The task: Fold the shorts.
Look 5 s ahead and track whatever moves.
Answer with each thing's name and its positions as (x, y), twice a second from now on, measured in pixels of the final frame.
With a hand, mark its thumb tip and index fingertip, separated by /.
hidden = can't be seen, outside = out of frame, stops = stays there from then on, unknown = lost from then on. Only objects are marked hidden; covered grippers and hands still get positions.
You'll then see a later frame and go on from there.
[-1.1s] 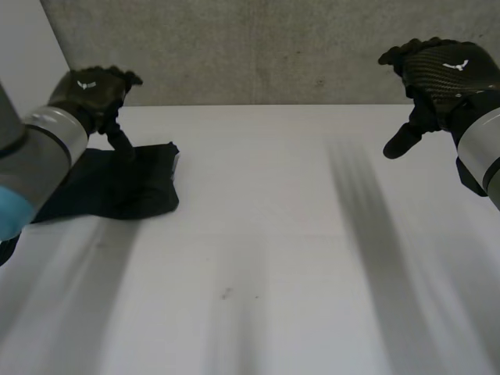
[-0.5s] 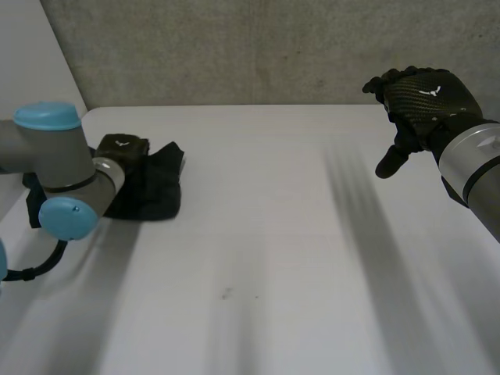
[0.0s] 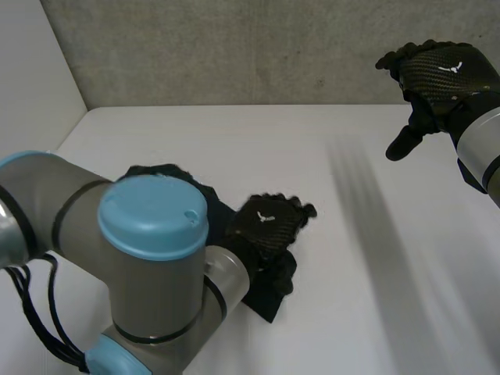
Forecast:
dark shorts: (195, 238) (195, 238) (195, 238) (239, 230) (282, 256) (273, 299) (283, 295) (293, 291) (258, 245) (237, 219) (237, 223)
left robot hand: (285, 289)/(315, 213) (134, 213)/(146, 144) (123, 227)/(130, 199) (175, 142)/(181, 126) (188, 116)/(189, 80) (163, 165)/(166, 111) (179, 211)/(190, 167) (195, 258)/(213, 223) (213, 175)/(224, 157) (216, 136)/(230, 96) (190, 178)/(202, 123)
right robot hand: (390, 156)/(377, 66) (349, 221)/(318, 150) (281, 277)/(260, 228) (296, 216)/(282, 192) (278, 208)/(251, 164) (224, 274)/(182, 202) (266, 270)/(222, 209) (308, 267)/(262, 217) (291, 233)/(273, 209) (299, 222)/(284, 196) (287, 205)/(266, 173)

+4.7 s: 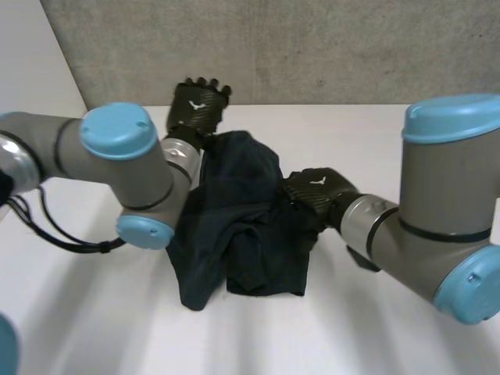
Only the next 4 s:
dark shorts: (238, 221) (237, 224) (233, 222) (228, 217) (238, 133) (265, 141) (272, 191) (263, 203) (254, 215)
left robot hand: (211, 145)/(227, 89) (176, 201)/(185, 146) (167, 205)/(177, 161) (176, 175)/(191, 148) outside (152, 168)/(166, 145) (146, 182)/(161, 156) (136, 205)/(152, 176) (125, 228)/(144, 195)
right robot hand: (301, 227)/(285, 199) (278, 191)/(253, 156) (269, 175)/(236, 138) (268, 173)/(230, 138) outside (312, 172)/(295, 145) (308, 206)/(292, 172) (300, 263)/(287, 217) (293, 320)/(282, 262)

